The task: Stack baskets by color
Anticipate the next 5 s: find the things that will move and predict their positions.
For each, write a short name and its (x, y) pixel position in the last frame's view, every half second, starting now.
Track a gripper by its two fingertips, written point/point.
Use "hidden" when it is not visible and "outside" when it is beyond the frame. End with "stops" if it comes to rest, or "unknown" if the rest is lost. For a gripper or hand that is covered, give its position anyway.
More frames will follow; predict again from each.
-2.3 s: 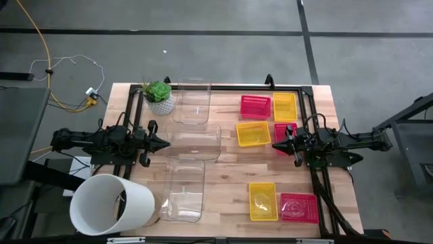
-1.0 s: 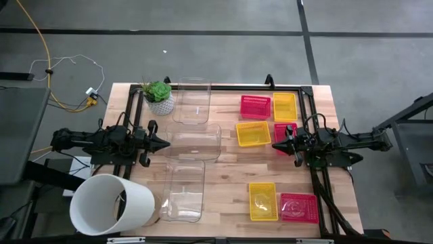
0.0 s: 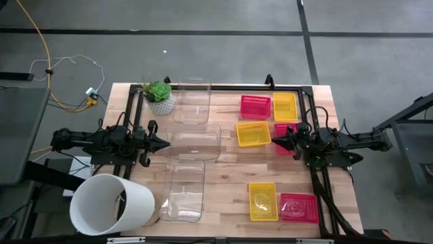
pink plastic basket: (287, 138) (287, 138) (287, 138) (287, 138) (287, 138) (287, 138) (287, 138) (287, 138) (287, 138) (290, 134) (271, 110)
robot's left gripper: (170, 145)/(170, 145) (170, 145)/(170, 145) (170, 145)/(170, 145) (161, 133)/(161, 133) (165, 120)/(164, 120) (163, 110)/(163, 115) (169, 115)/(169, 120) stops
robot's right gripper: (272, 140)/(272, 140) (287, 116)/(287, 116) (276, 124)/(276, 124) (264, 125)/(264, 125) (269, 120)/(269, 120) (263, 123)/(264, 120) (276, 135)/(284, 131) (274, 143)/(282, 140) (275, 143)/(281, 141) (279, 144)/(279, 144) (267, 117)/(267, 117)

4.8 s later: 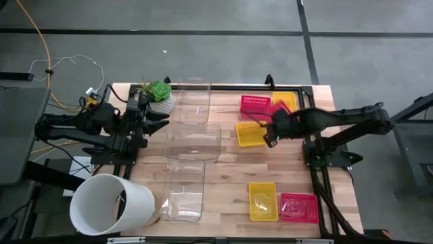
pink plastic basket: (281, 118) (257, 99) (256, 100) (253, 104) (253, 107) stops
robot's left gripper: (170, 116)/(169, 121) (169, 115)/(169, 120) (169, 115)/(169, 120) (169, 115)/(169, 120) (169, 115)/(169, 120) (169, 115)/(169, 120) (169, 115)/(169, 120) (174, 120)/(173, 125) (176, 127)/(175, 132) stops
robot's right gripper: (276, 128)/(276, 128) (264, 108)/(264, 108) (259, 110)/(259, 110) (257, 114)/(257, 114) (256, 115)/(256, 113) (262, 118)/(263, 109) (260, 142)/(262, 136) (254, 137)/(255, 129) (254, 137)/(255, 129) (255, 144)/(256, 138) (291, 195)/(292, 185)

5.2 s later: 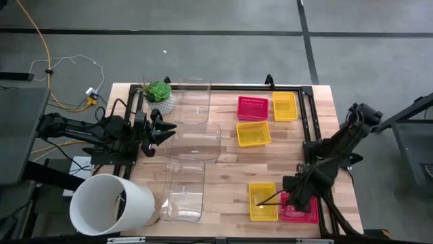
pink plastic basket: (299, 208) (299, 208) (299, 209) (287, 177) (273, 137) (260, 105) (255, 104) (254, 107) stops
robot's right gripper: (298, 197)/(299, 187) (298, 201)/(298, 191) (298, 196)/(298, 195) (284, 175)/(284, 175) (270, 118)/(270, 118) (265, 96)/(265, 96) (255, 97)/(255, 97) (255, 99)/(255, 99) (255, 101)/(255, 97) (253, 104)/(254, 97) (251, 92)/(251, 92)

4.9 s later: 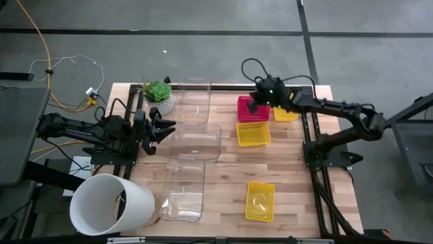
yellow plastic basket: (253, 134) (253, 134) (253, 134) (253, 134) (253, 134) (253, 134) (253, 134) (252, 136) (250, 143) (248, 150) (236, 150)
robot's right gripper: (249, 94)/(250, 94) (251, 95)/(251, 95) (248, 93)/(248, 93) (260, 123)/(260, 123) (259, 132)/(259, 132) (257, 131)/(257, 131) (256, 146)/(258, 140) (257, 149)/(257, 140) (258, 150)/(258, 150) (253, 155)/(253, 155) (239, 161)/(239, 161)

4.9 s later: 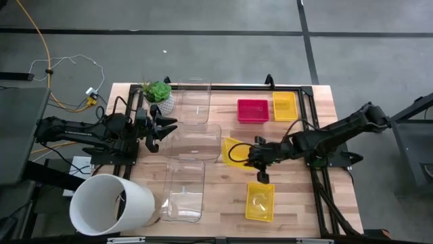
yellow plastic basket: (238, 153) (228, 138) (231, 125) (235, 119) (242, 105) (268, 102) (289, 101) (288, 103) (286, 106) stops
robot's left gripper: (177, 121)/(177, 126) (177, 125)/(176, 130) (180, 135)/(180, 135) (183, 133)/(183, 133) stops
robot's right gripper: (245, 165)/(245, 165) (235, 152)/(235, 152) (237, 140)/(237, 140) (240, 137)/(240, 137) (246, 105)/(246, 105) (284, 97)/(284, 97) (280, 104)/(280, 104) (276, 108)/(276, 108) (275, 109)/(278, 109) (270, 106)/(281, 103) (250, 122)/(256, 113)

